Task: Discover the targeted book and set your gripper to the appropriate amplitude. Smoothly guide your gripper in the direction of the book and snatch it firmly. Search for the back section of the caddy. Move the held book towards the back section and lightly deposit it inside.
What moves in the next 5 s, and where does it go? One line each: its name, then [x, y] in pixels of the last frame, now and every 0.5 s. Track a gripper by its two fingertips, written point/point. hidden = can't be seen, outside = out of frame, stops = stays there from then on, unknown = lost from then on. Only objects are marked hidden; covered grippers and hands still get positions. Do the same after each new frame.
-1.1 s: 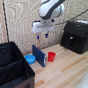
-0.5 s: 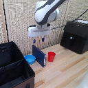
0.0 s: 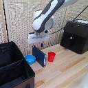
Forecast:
dark blue book: [39, 56] [39, 56] [39, 56] [39, 56] [37, 50] [35, 41] [37, 33] [39, 28] [40, 22] [40, 18] [33, 19]
gripper: [42, 46]/[35, 48] [43, 50]/[36, 51] [43, 52]/[36, 54] [40, 53]/[38, 54] [36, 48]/[35, 48] [36, 37]/[34, 38] [38, 30]/[36, 30] [40, 25]/[38, 25] [42, 19]/[41, 19] [43, 13]/[41, 13] [35, 16]/[33, 16]

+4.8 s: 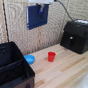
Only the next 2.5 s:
dark blue book: [38, 16] [27, 23] [19, 27] [10, 31] [3, 42] [3, 56]
gripper: [39, 14]/[37, 14] [29, 20]/[27, 20] [21, 21]/[19, 20] [10, 26]/[9, 26] [1, 38]/outside [1, 45]/outside

